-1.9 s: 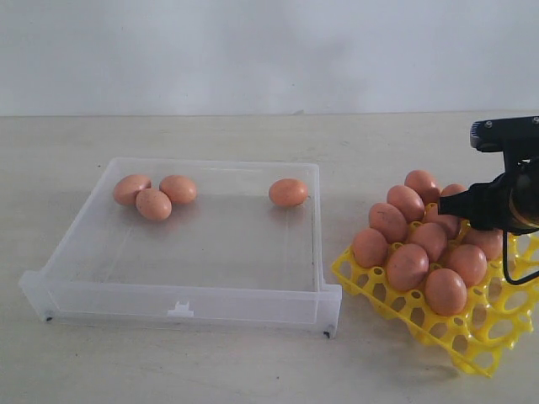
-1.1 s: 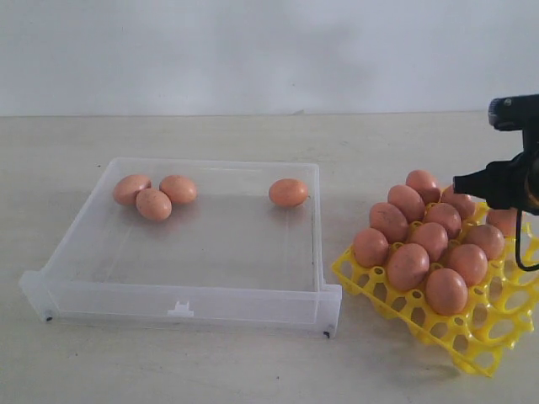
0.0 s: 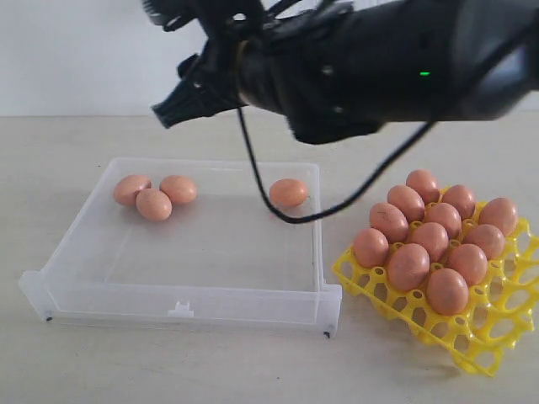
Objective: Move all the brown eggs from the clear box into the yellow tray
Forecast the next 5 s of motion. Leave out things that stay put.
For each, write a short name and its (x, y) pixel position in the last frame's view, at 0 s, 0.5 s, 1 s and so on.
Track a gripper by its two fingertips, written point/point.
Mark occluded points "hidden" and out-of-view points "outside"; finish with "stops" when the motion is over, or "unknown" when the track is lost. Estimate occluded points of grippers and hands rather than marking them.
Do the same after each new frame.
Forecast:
robot's right gripper: (194, 74)/(232, 49) (207, 143)/(236, 120) (158, 175)/(195, 145) (124, 204)/(166, 170) (125, 210)/(165, 175) (131, 222)/(169, 187) (129, 221)/(167, 186) (138, 224)/(171, 194) (132, 212)/(160, 190) (127, 221)/(159, 203) (133, 174)/(169, 161)

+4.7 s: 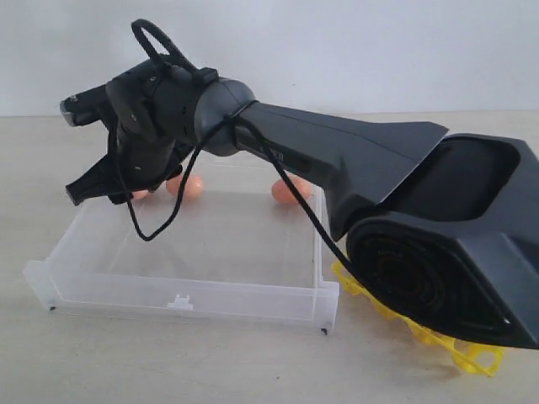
brown egg: hidden (275, 153) (381, 183) hidden hidden hidden hidden (508, 259) (498, 264) (493, 291) (502, 300)
robot's right gripper: (121, 200)/(155, 184) (173, 173)/(210, 161) (377, 162)/(425, 158) (468, 272)/(520, 275) (480, 297)/(532, 308) (494, 293)/outside (470, 264)/(520, 284) (481, 275)/(533, 267) (472, 283)/(523, 275) (467, 309)/(516, 298) (476, 321)/(526, 313)

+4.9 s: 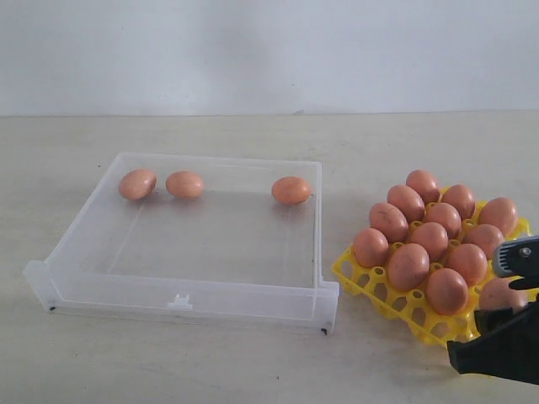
brown egg: (503, 300) (498, 301) (494, 307) (488, 308) (483, 306) (481, 308) (483, 312) (481, 319) (475, 319) hidden (477, 322)
robot's right gripper: (479, 319)/(529, 311) (474, 320)/(524, 310) (472, 328)/(520, 318) (463, 329)/(510, 317) (462, 329)/(509, 317) (456, 332)/(507, 318) (461, 325)/(513, 313) (460, 330)/(512, 319) (456, 330)/(506, 319) (449, 313)/(499, 304) (475, 285)/(528, 279)

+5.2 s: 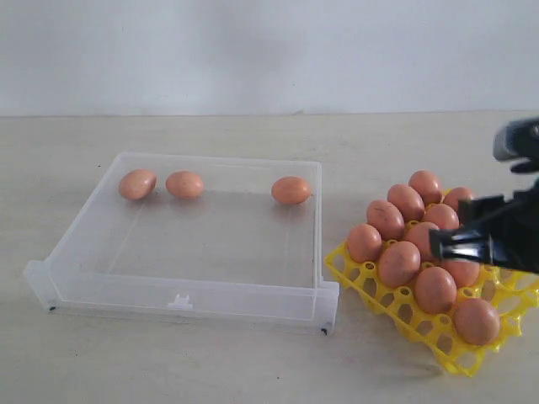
brown egg: (184, 185) (184, 185) (184, 185) hidden (184, 185) (184, 185) (184, 185) (185, 185) (188, 181) (193, 170) hidden
robot's right gripper: (472, 222)/(528, 214) (172, 139)/(217, 92) (151, 207)/(170, 166) (167, 205)/(183, 166) (164, 195)/(181, 158) (169, 211)/(186, 174) (163, 197)/(181, 162) (163, 199)/(184, 165) (162, 194)/(179, 167) (174, 166)/(206, 158) (192, 164)/(228, 154)

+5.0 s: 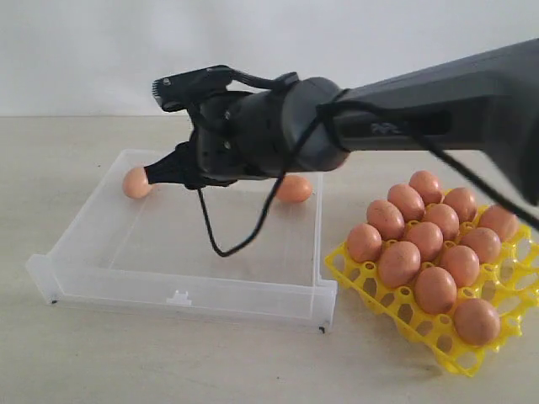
robot's right gripper: (192, 164)/(228, 154) (351, 147)/(397, 144) (473, 232)/(529, 238) (496, 261)/outside (480, 267)/(534, 270) (475, 275)/(528, 275) (470, 269)/(523, 268) (470, 275)/(523, 274) (462, 279)/(514, 278) (462, 279)/(513, 278) (453, 276)/(516, 273)

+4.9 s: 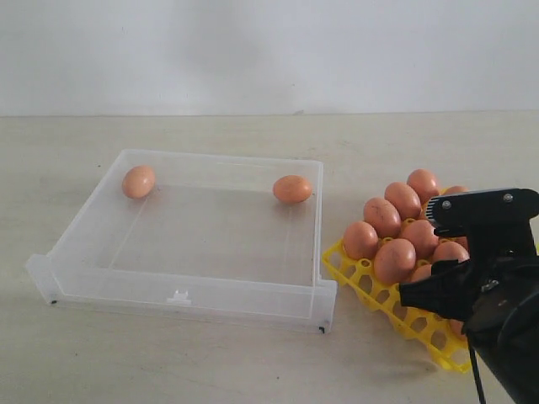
robot's right gripper: (453, 276)/(516, 273) (449, 242)/(515, 236) (154, 99)/(203, 72) (124, 154)/(172, 169) (114, 141)/(157, 164) (114, 160)/(154, 182) (114, 153)/(153, 173) (121, 158)/(160, 177) (118, 167)/(157, 185) (125, 172)/(152, 184) (138, 176)/(138, 176)

